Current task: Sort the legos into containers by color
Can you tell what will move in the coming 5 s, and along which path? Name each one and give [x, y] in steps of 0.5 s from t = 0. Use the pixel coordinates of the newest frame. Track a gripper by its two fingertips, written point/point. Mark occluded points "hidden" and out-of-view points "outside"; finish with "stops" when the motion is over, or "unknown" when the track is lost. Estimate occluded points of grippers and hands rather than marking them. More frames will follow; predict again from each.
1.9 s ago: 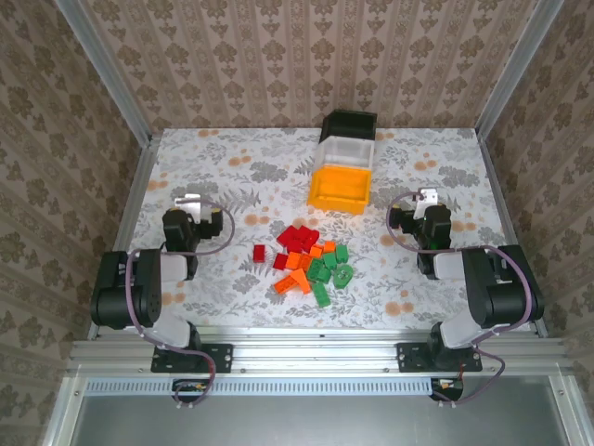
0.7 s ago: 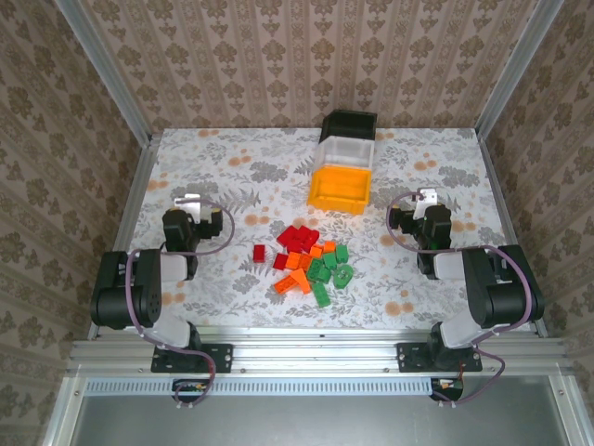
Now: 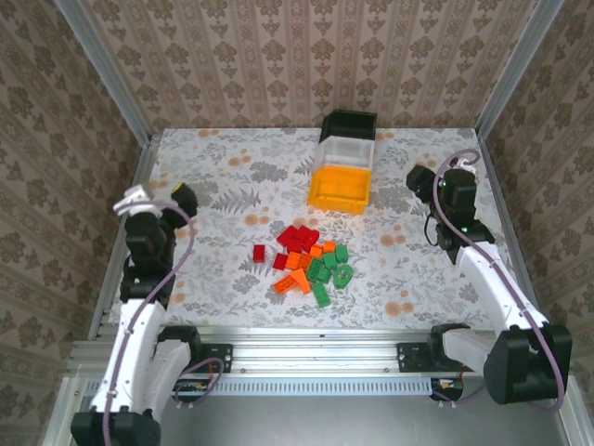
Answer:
white bin: [344, 154] [344, 154] [344, 154] [340, 156] [316, 167] [302, 179] [303, 187] stops
black bin: [349, 127] [349, 127] [349, 127] [340, 131] [296, 148] [267, 168] [262, 184] stops
robot's left gripper: [149, 202]/[181, 186] [170, 241]/[189, 218] [179, 243]/[197, 220] [177, 245]/[196, 222] [178, 247]/[198, 224] [180, 250]/[199, 228] [185, 249]/[205, 227] [195, 238]/[215, 219] [230, 243]/[252, 232] [239, 247]/[263, 239] [235, 249]/[259, 241]
robot's right gripper: [416, 169]/[436, 182] [378, 193]/[394, 212] [352, 202]/[363, 224] [347, 197]/[355, 211] [356, 190]/[362, 197] [360, 180]/[366, 183] [359, 175]/[366, 176] [356, 172]/[375, 173] [354, 219]/[374, 221] [344, 269]/[371, 272] [335, 270]/[361, 272]

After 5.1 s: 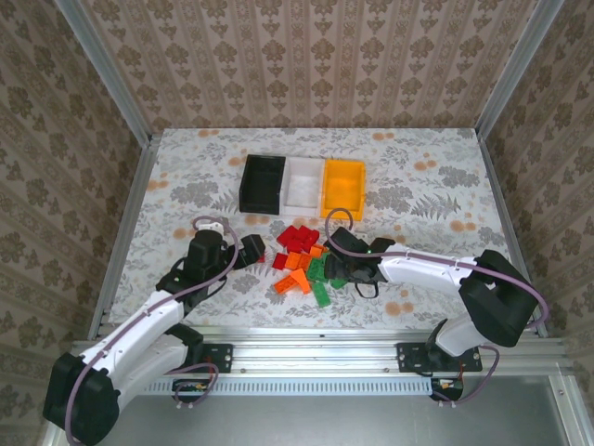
rounded green lego: [340, 277] [345, 278] [355, 278] hidden hidden [342, 190] hidden [342, 190] stops
red lego brick: [259, 254] [259, 254] [259, 254] [259, 254] [259, 254] [259, 254] [259, 254] hidden hidden hidden [272, 179]
robot's left gripper: [235, 250]/[259, 241] [236, 250]/[261, 241] [238, 250]/[262, 241] [236, 249]/[261, 240] [238, 248]/[265, 238] [236, 250]/[259, 241] [246, 247]/[267, 245] [253, 254]/[264, 254] [260, 222]/[269, 222] [259, 170]/[269, 170] [263, 173]/[285, 172]
robot's right gripper: [333, 269]/[359, 272] [340, 279]/[365, 281] [349, 279]/[369, 279] [351, 253]/[363, 253] [341, 181]/[352, 182] [333, 178]/[353, 178] [342, 197]/[363, 198] [354, 230]/[374, 230] [356, 235]/[376, 236] [355, 244]/[375, 246] [357, 246]/[377, 247]

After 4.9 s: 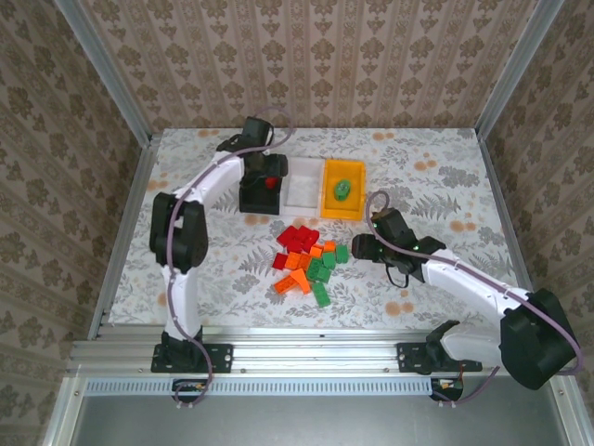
green lego brick: [342, 254] hidden [340, 254] hidden hidden [353, 255] hidden hidden [353, 190] stops
robot's left gripper: [262, 171]/[282, 170] [253, 241]/[278, 237] [253, 241]/[278, 236] [254, 242]/[279, 238] [257, 244]/[283, 241] [256, 244]/[283, 241] [256, 245]/[283, 242] [258, 248]/[285, 244] [264, 257]/[292, 263] [273, 278]/[292, 291] [281, 282]/[292, 291]
robot's right gripper: [358, 245]/[378, 247] [337, 256]/[357, 255] [331, 247]/[344, 246] [339, 255]/[355, 254] [340, 249]/[356, 247] [347, 248]/[356, 247] [349, 231]/[358, 230] [344, 182]/[354, 182] [340, 174]/[362, 173] [355, 218]/[377, 218] [355, 214]/[377, 214]

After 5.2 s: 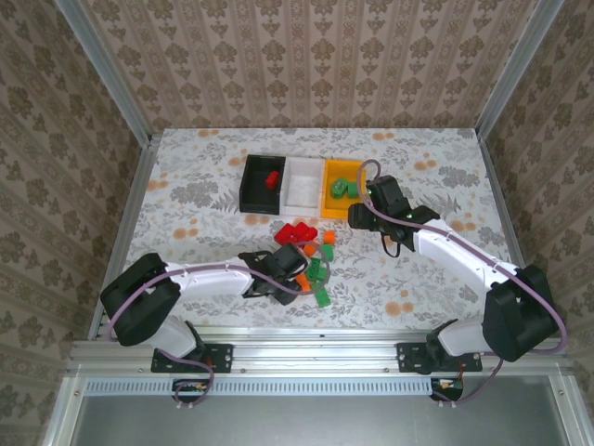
robot's left gripper: [283, 282]/[292, 290] [285, 285]/[292, 292] [289, 236]/[297, 242] [303, 179]/[311, 183] [297, 176]/[314, 184] [261, 200]/[294, 206] [237, 252]/[269, 249] [229, 258]/[259, 251] [225, 258]/[255, 251] [233, 261]/[262, 253] [243, 261]/[270, 255]
robot's right gripper: [355, 214]/[377, 214] [353, 214]/[375, 214] [354, 217]/[375, 218] [354, 222]/[375, 224] [356, 223]/[377, 226] [338, 234]/[359, 233] [318, 243]/[339, 240] [322, 252]/[338, 249] [330, 242]/[339, 241] [347, 179]/[357, 179] [343, 173]/[361, 173]

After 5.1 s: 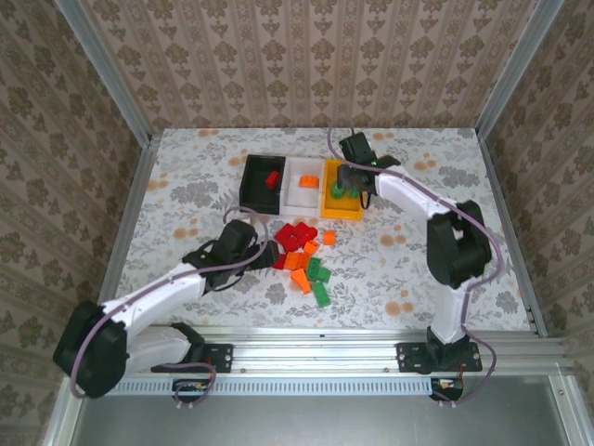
robot's left gripper: [249, 255]/[273, 250] [273, 246]/[291, 250] [286, 231]/[300, 236] [288, 243]/[303, 248] [288, 248]/[304, 254] [282, 246]/[304, 257] [280, 250]/[297, 261] [282, 249]/[298, 259] [284, 239]/[298, 246] [289, 243]/[297, 247] [272, 176]/[281, 178]
robot's right gripper: [345, 178]/[364, 178] [357, 220]/[377, 220] [354, 217]/[374, 218] [353, 217]/[373, 218] [352, 217]/[374, 218] [350, 218]/[372, 219] stops

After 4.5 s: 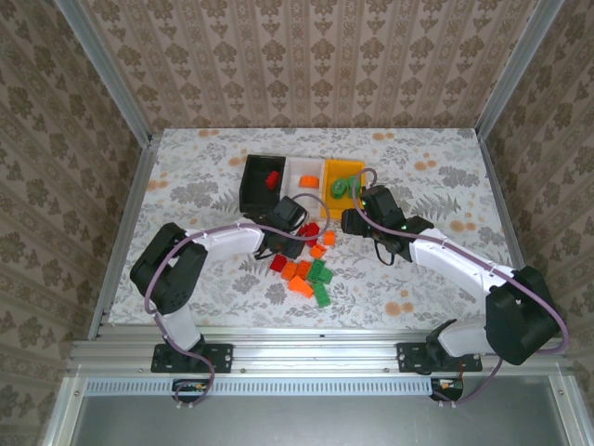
long red lego brick: hidden [283, 231] hidden hidden hidden hidden hidden [265, 186] hidden [269, 193] [269, 193]
robot's left gripper: [289, 243]/[297, 247] [273, 178]/[282, 180] [258, 171]/[268, 172] [263, 184]/[284, 189] [273, 236]/[292, 244] [282, 231]/[290, 235] [264, 199]/[272, 202] [265, 174]/[273, 175] [254, 182]/[279, 184] [258, 261]/[278, 267] [266, 258]/[283, 263]
robot's right gripper: [348, 218]/[370, 219] [346, 219]/[368, 219] [343, 221]/[366, 221] [341, 222]/[363, 222] [340, 225]/[362, 224] [340, 225]/[362, 224] [332, 231]/[354, 229] [328, 235]/[349, 233] [328, 231]/[349, 229] stops

